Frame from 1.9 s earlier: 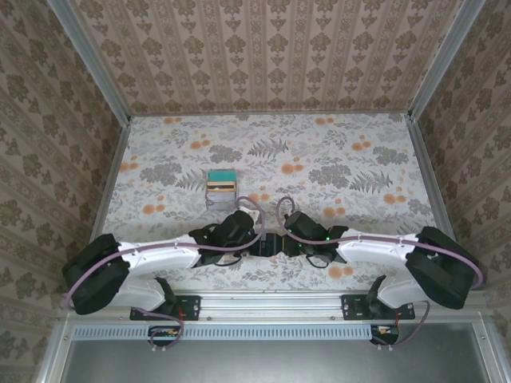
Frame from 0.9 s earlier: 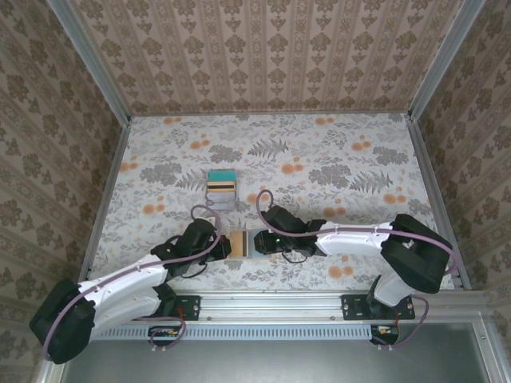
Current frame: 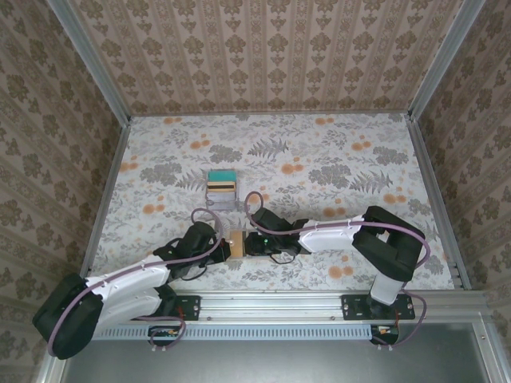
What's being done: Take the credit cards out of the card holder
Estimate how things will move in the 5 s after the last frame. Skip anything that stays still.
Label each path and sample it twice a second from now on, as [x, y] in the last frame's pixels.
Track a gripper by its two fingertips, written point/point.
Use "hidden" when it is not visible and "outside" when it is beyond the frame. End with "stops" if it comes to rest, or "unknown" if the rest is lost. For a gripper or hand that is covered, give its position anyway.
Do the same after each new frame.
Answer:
gold card with black stripe: [238, 243] [239, 243] [239, 243] [241, 243] [243, 243] [244, 242] [247, 242] [250, 241] [255, 240] [265, 227] [248, 197]
robot's left gripper: [229, 249]/[229, 249] [230, 249]/[230, 249] [230, 249]/[230, 249] [229, 249]/[229, 249] [229, 249]/[229, 249] [229, 249]/[229, 249] [228, 249]/[228, 249] [228, 250]/[228, 250] [227, 250]/[227, 250] [222, 250]/[225, 249] [203, 244]/[228, 239]
robot's right gripper: [247, 248]/[251, 248] [246, 248]/[251, 248] [248, 248]/[250, 248] [253, 246]/[253, 246] [251, 246]/[255, 246] [251, 245]/[252, 245] [259, 245]/[259, 245] [253, 244]/[255, 245] [262, 244]/[262, 244] [275, 231]/[275, 231] [256, 202]/[256, 202]

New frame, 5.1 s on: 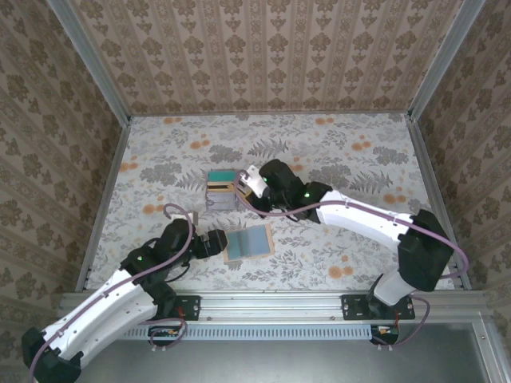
gold card with black stripe: [244, 190] [228, 185] [218, 183] [220, 185] stops
robot's left gripper: [198, 242]/[222, 237] [169, 241]/[196, 231] [165, 243]/[192, 233] [165, 244]/[192, 233] [171, 244]/[197, 234] [200, 242]/[216, 237] [222, 244]/[232, 242] [224, 245]/[233, 243] [224, 249]/[232, 247] [227, 250]/[235, 248] [232, 249]/[242, 247]
robot's right gripper: [249, 195]/[249, 195] [230, 182]/[230, 182] [228, 185]/[228, 184] [229, 187]/[230, 182] [232, 190]/[234, 182] [256, 197]/[264, 191] [274, 235]/[279, 233] [270, 242]/[275, 241] stops

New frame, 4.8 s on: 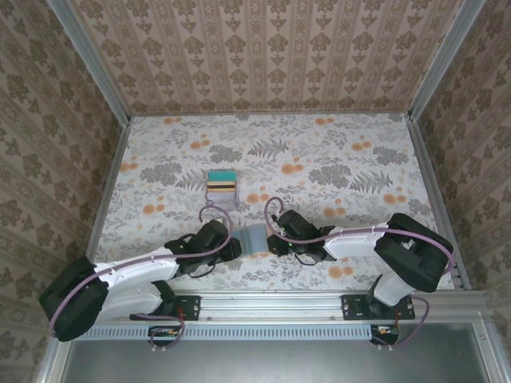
robot's left gripper: [230, 249]/[238, 247] [234, 248]/[246, 247] [234, 245]/[258, 242] [227, 243]/[250, 240] [229, 246]/[230, 246] stops
robot's right gripper: [269, 243]/[274, 242] [269, 243]/[274, 242] [269, 243]/[273, 242] [270, 241]/[276, 240] [255, 237]/[260, 237] [244, 242]/[249, 242] [243, 243]/[248, 243] [243, 243]/[248, 244] [245, 243]/[250, 243] [245, 243]/[247, 243] [254, 242]/[255, 242]

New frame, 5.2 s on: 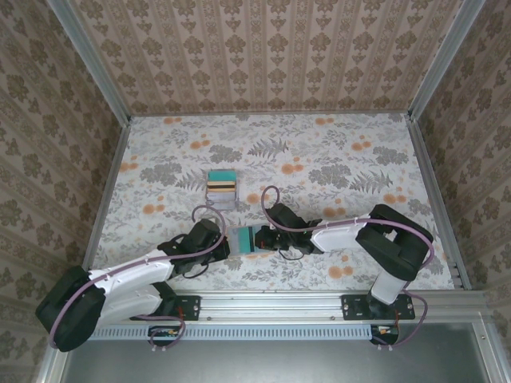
beige card holder with blue sleeves: [248, 242] [248, 242] [248, 242] [249, 241] [264, 235] stops
teal card with black stripe: [247, 239] [240, 239] [240, 239] [248, 238] [269, 230] [257, 207] [237, 188] [221, 176] stops
white card: [236, 242] hidden hidden [236, 242] [252, 236] stops
robot's left gripper: [226, 247]/[226, 247] [226, 247]/[226, 247] [226, 247]/[226, 247] [225, 248]/[225, 248] [221, 249]/[221, 249] [204, 247]/[223, 243] [188, 249]/[213, 243] [180, 251]/[206, 244] stops
robot's right gripper: [256, 241]/[256, 241] [247, 240]/[251, 240] [246, 240]/[249, 240] [255, 237]/[256, 238] [273, 230]/[273, 230] [267, 206]/[268, 206] [236, 181]/[237, 181] [224, 176]/[224, 175] [226, 174]/[226, 174] [228, 182]/[229, 172] [228, 177]/[231, 166]

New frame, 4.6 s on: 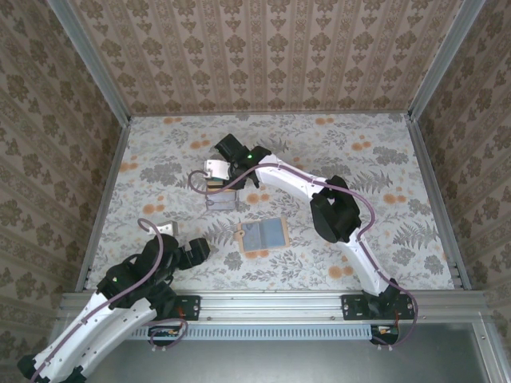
robot's left gripper: [178, 251]/[204, 243] [179, 250]/[205, 243] [205, 245]/[224, 240] [230, 244]/[242, 243] [242, 240]/[250, 239] [243, 242]/[250, 241] [245, 240]/[258, 239] [249, 238]/[264, 237] [243, 238]/[257, 237] [242, 240]/[256, 239] [251, 237]/[266, 236]
robot's right gripper: [229, 182]/[230, 172] [230, 177]/[233, 166] [256, 186]/[266, 176] [283, 226]/[293, 223] [283, 235]/[290, 234] [284, 236]/[292, 235] [283, 237]/[290, 236] stops

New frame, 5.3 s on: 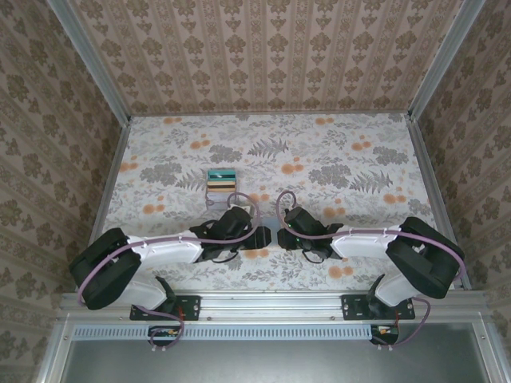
robot's left gripper: [253, 237]/[268, 236] [268, 234]/[279, 234] [246, 234]/[253, 234] [238, 238]/[243, 237] stops
robot's right gripper: [280, 237]/[287, 236] [291, 230]/[299, 229] [282, 232]/[289, 232] [265, 234]/[271, 233] [257, 235]/[262, 235] [257, 237]/[261, 237] [258, 237]/[260, 237] [264, 236]/[264, 236] [259, 234]/[261, 234] stops

